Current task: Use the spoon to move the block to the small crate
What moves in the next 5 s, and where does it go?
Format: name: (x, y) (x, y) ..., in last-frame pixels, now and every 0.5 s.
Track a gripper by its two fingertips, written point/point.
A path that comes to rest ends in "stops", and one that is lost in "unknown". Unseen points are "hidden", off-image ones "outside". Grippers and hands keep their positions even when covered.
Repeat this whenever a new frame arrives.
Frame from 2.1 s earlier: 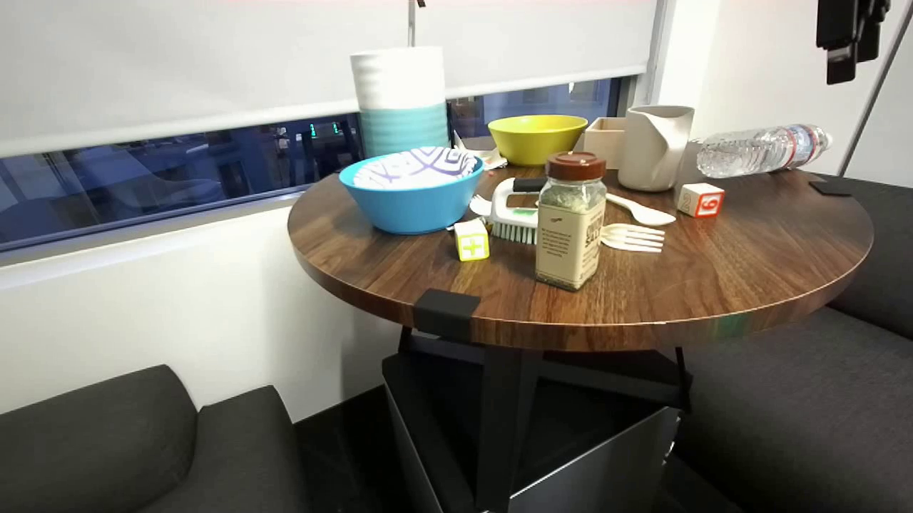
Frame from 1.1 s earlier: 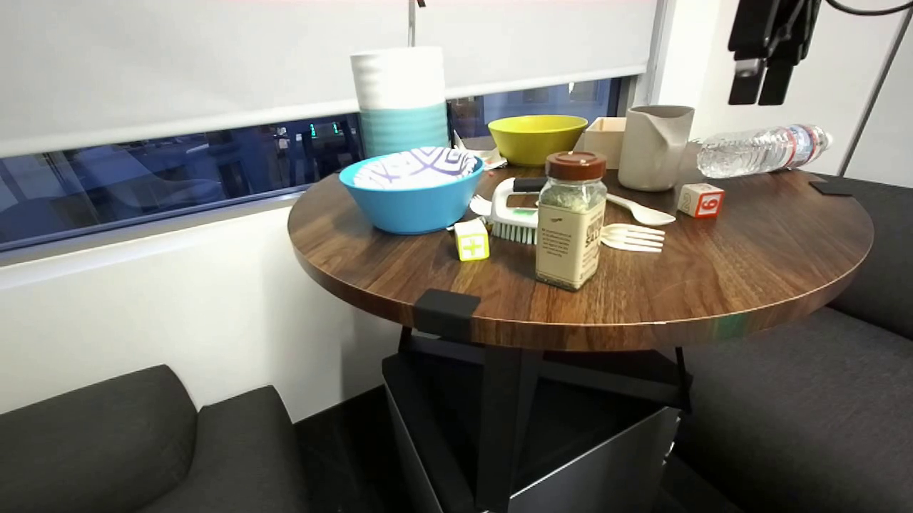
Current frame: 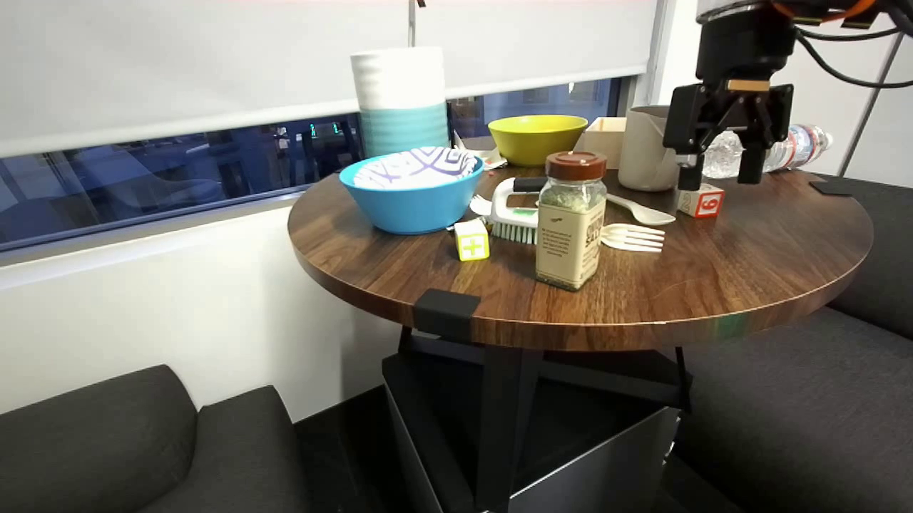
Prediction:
red number block: (700, 200) (700, 199) (697, 193) (688, 176) (671, 187) (664, 199) (657, 199) stops
gripper: (746, 184)/(691, 192) (728, 201)/(691, 206) (711, 195)/(689, 198) (700, 176)/(681, 180) (682, 187)/(665, 191) (677, 201)/(657, 205) (673, 200)/(651, 204) (666, 201)/(644, 205) (668, 203)/(645, 207) (681, 194)/(634, 203) (664, 171)/(605, 178)

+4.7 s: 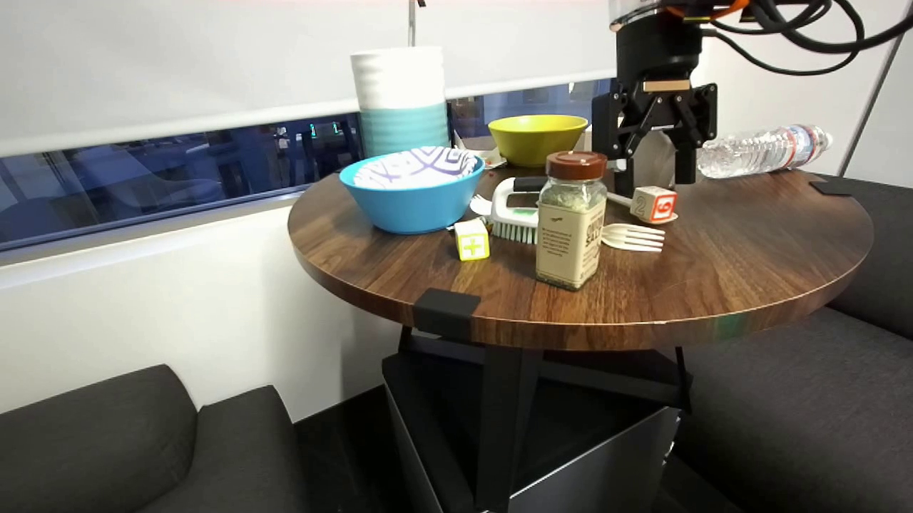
red number block: (653, 204) (653, 204) (653, 204) (653, 204) (653, 203) (654, 199) (661, 177) (677, 113) (689, 65) (697, 48) (706, 42)
cream plastic spoon: (632, 205) (632, 205) (632, 205) (632, 205) (632, 205) (634, 201) (638, 180) (651, 122) (665, 79) (676, 62) (689, 53)
light grey pitcher: (649, 147) (646, 145) (636, 144) stops
gripper: (683, 185)/(628, 196) (659, 171)/(600, 178) (654, 182)/(597, 189) (644, 196)/(595, 203) (625, 201)/(609, 204) (621, 201)/(613, 203) (626, 181)/(618, 183) (637, 123)/(629, 124) (654, 72)/(645, 73) (656, 73)/(647, 73) (678, 55)/(669, 55)

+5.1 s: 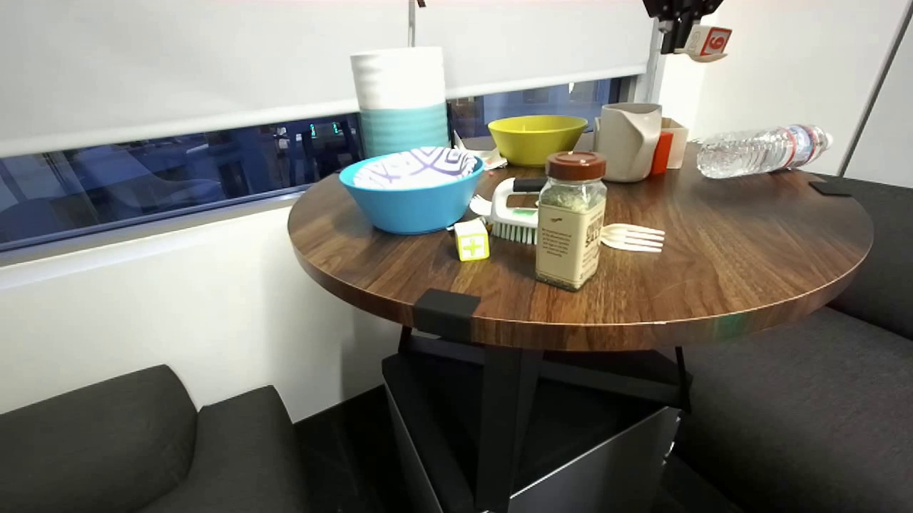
red number block: (708, 41) (677, 60) (658, 77) (640, 93) (644, 89) (650, 83) hidden hidden hidden hidden hidden
cream plastic spoon: (690, 51) (665, 59) (651, 68) (639, 78) (644, 71) (650, 63) (656, 51) (661, 37) (675, 16) (654, 28) (649, 44)
gripper: (678, 55)/(670, 55) (661, 63)/(653, 63) (647, 75)/(640, 75) (637, 79)/(630, 79) (637, 81)/(630, 80) (648, 57)/(641, 56) (656, 44)/(648, 44) (661, 26)/(654, 26) (668, 8)/(660, 9) (636, 20)/(629, 22) (630, 37)/(624, 39)

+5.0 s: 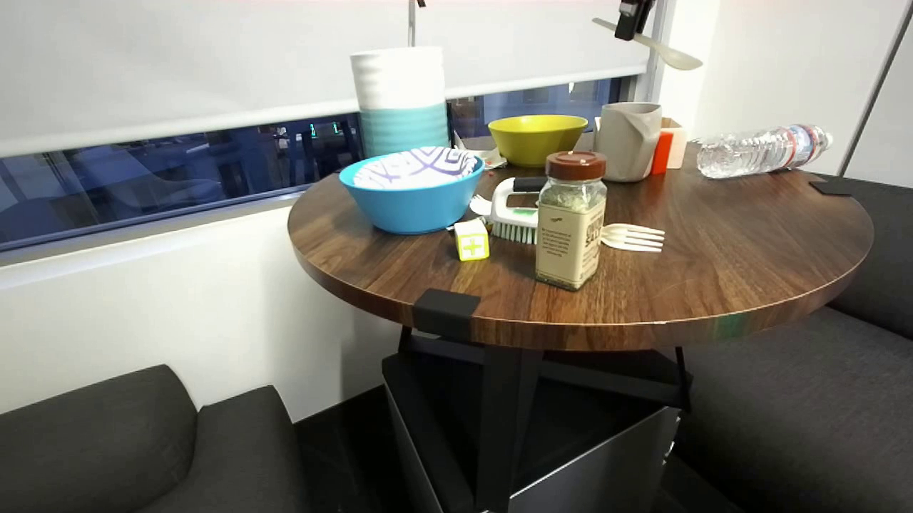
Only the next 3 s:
cream plastic spoon: (649, 44) (656, 103) (672, 170) (658, 197) (633, 207) stops
gripper: (630, 37)/(624, 39) (633, 100)/(629, 103) (645, 171)/(641, 175) (631, 196)/(627, 199) (612, 201)/(604, 205) (624, 155)/(595, 165) (704, 50)/(662, 56)

